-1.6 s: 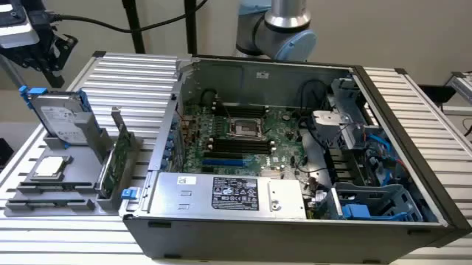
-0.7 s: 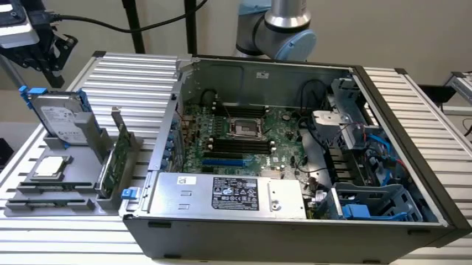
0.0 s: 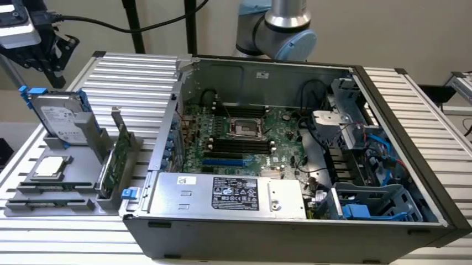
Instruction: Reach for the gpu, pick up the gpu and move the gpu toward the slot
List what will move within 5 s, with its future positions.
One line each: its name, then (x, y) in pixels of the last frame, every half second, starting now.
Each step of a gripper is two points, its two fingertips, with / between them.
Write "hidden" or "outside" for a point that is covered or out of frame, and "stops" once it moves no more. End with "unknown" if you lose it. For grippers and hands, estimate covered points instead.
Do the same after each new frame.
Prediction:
black two-finger gripper: (57, 88)/(62, 86) (64, 92)/(70, 91) (70, 98)/(76, 98) (75, 106)/(81, 106) (79, 115)/(85, 114) (84, 123)/(90, 122) (86, 125)/(92, 125) (88, 126)/(94, 126) (86, 126)/(96, 126) (84, 126)/(99, 126) (81, 126)/(101, 126)

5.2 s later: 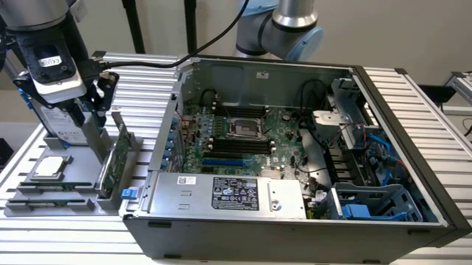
black two-finger gripper: (80, 126)/(102, 126) (82, 128)/(104, 128) (84, 132)/(105, 132) (86, 135)/(106, 135) (88, 139)/(108, 138) (90, 142)/(110, 142) (92, 145)/(112, 145) (94, 148)/(114, 148) (96, 152)/(115, 151) (99, 155)/(117, 154) (101, 158)/(119, 157)

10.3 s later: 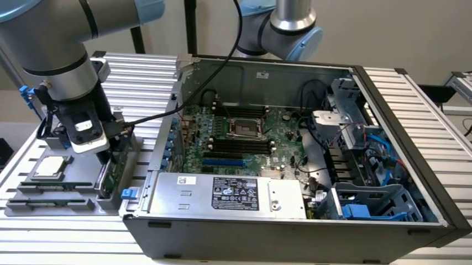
green graphics card: (116, 160) (115, 160) (114, 160) (113, 160) (112, 159) (108, 154) (105, 147) (102, 141) (103, 134) (107, 125) (112, 117)
black two-finger gripper: (105, 163)/(117, 163) (104, 162)/(116, 162) (103, 161)/(115, 161) (102, 161)/(114, 160) (100, 159)/(113, 158) (97, 153)/(110, 152) (94, 146)/(107, 145) (92, 138)/(105, 138) (93, 130)/(106, 129) (97, 119)/(111, 118) (102, 108)/(115, 108)

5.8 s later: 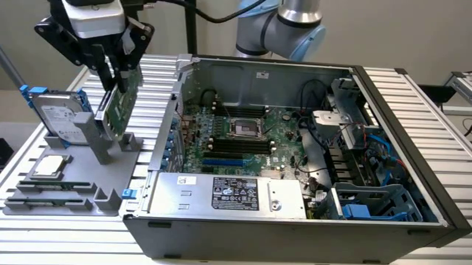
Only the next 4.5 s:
green graphics card: (119, 103) (133, 99) (147, 98) (162, 99) (176, 101) (191, 103) (206, 105) (218, 105) (231, 105) (244, 105)
black two-finger gripper: (109, 91)/(123, 91) (124, 86)/(138, 87) (140, 85)/(153, 86) (156, 85)/(169, 87) (171, 86)/(185, 88) (187, 88)/(200, 90) (202, 91)/(215, 93) (215, 92)/(227, 94) (227, 93)/(240, 95) (240, 94)/(252, 96)

